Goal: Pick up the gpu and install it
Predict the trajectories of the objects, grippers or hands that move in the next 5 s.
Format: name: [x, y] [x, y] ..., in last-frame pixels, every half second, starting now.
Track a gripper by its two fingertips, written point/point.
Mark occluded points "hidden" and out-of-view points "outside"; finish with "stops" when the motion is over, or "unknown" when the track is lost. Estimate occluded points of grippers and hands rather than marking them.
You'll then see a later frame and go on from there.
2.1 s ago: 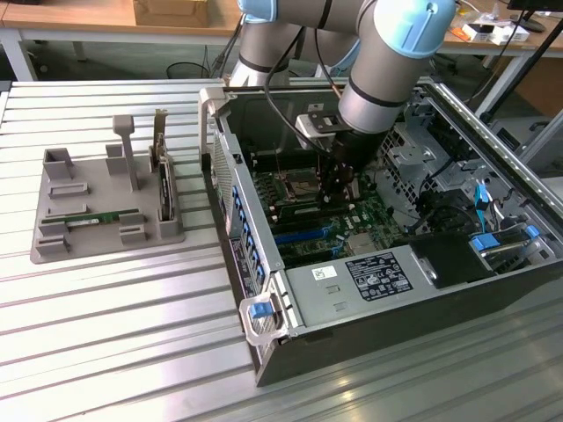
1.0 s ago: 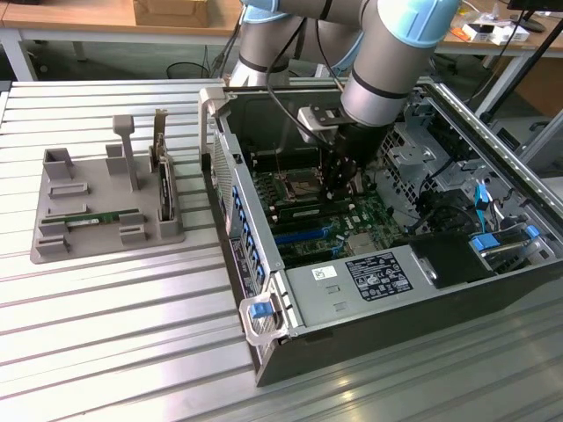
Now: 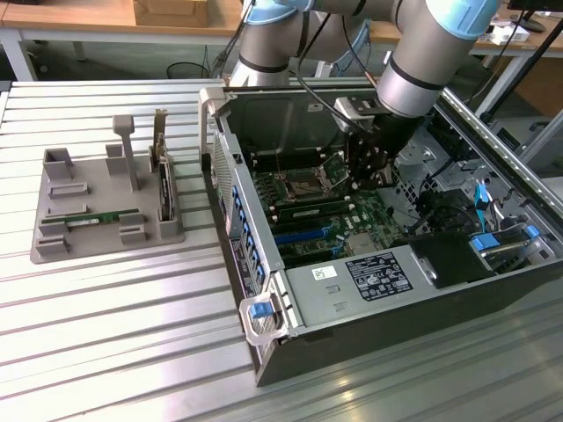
gripper: [348, 192]/[348, 192] [366, 189]/[366, 189] [377, 173]/[377, 174] [377, 173]/[377, 173] [377, 173]/[377, 173] [363, 178]/[364, 178] [359, 184]/[359, 184] [354, 193]/[354, 193] [351, 199]/[351, 199] [353, 196]/[353, 196] [346, 193]/[346, 193]

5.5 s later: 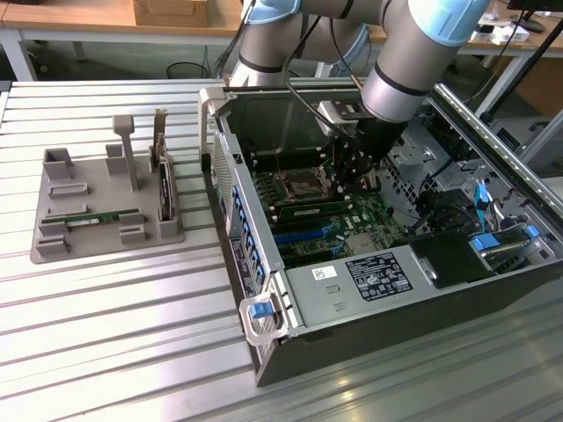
gripper: [330, 195]/[330, 195] [313, 197]/[314, 198] [303, 199]/[303, 199] [296, 201]/[296, 201] [291, 205]/[291, 205] [290, 207]/[290, 207] [290, 204]/[290, 204] [294, 199]/[294, 199] [318, 193]/[318, 193] [335, 187]/[335, 187] [347, 180]/[347, 180]

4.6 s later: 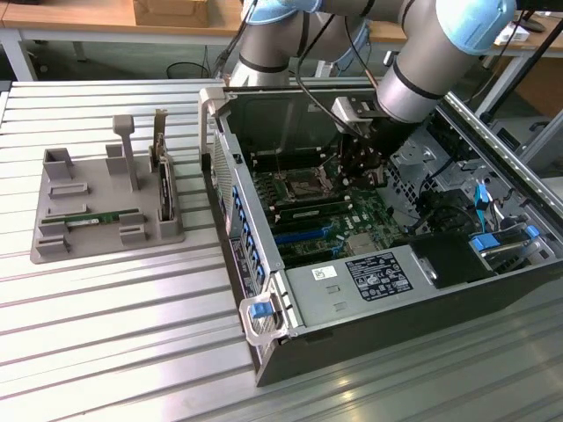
gripper: [339, 185]/[339, 185] [350, 178]/[350, 178] [363, 172]/[363, 172] [368, 178]/[368, 178] [374, 179]/[375, 179] [384, 170]/[384, 170] [391, 170]/[391, 170] stops

